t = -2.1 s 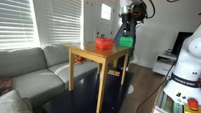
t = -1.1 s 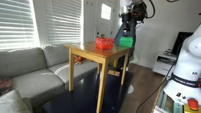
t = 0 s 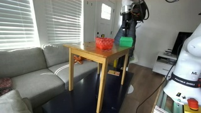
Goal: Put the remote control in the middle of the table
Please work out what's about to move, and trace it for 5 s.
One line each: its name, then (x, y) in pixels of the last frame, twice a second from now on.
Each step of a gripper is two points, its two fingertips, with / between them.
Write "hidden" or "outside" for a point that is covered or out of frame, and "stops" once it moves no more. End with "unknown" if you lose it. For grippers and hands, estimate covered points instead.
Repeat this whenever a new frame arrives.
black remote control: hidden hidden hidden hidden hidden hidden hidden (106, 37) (108, 36) (112, 33) (113, 34)
gripper: (128, 34)/(124, 34) (126, 31)/(121, 31) (119, 34)/(113, 33) (113, 37)/(106, 37) (112, 40)/(105, 40) (111, 42)/(105, 41) (110, 44)/(106, 43) (109, 42)/(106, 42) (109, 33)/(106, 33) (115, 33)/(113, 33) (117, 35)/(115, 35)

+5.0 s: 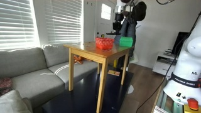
black remote control: (113, 34) (114, 39) (109, 42) hidden hidden hidden (118, 38) (117, 38) (115, 40) (110, 43) (111, 45)
red woven basket: (105, 43) (105, 43) (103, 43) (99, 43) (95, 44) stops
gripper: (117, 35)/(115, 35) (117, 40)/(115, 41) (112, 42)/(109, 43) (106, 42)/(104, 42) (102, 42)/(100, 42) (113, 39)/(112, 38) (123, 39)/(123, 39) (120, 39)/(121, 39) (117, 39)/(119, 40) (110, 43)/(112, 45) (109, 46)/(111, 47)

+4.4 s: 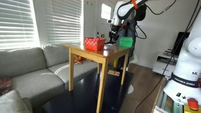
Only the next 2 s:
black remote control: (110, 43) (110, 44) (111, 46) stops
gripper: (111, 42)/(113, 44) (109, 46)/(111, 47) (111, 46)/(114, 47) (112, 46)/(117, 47) (112, 41)/(118, 42)

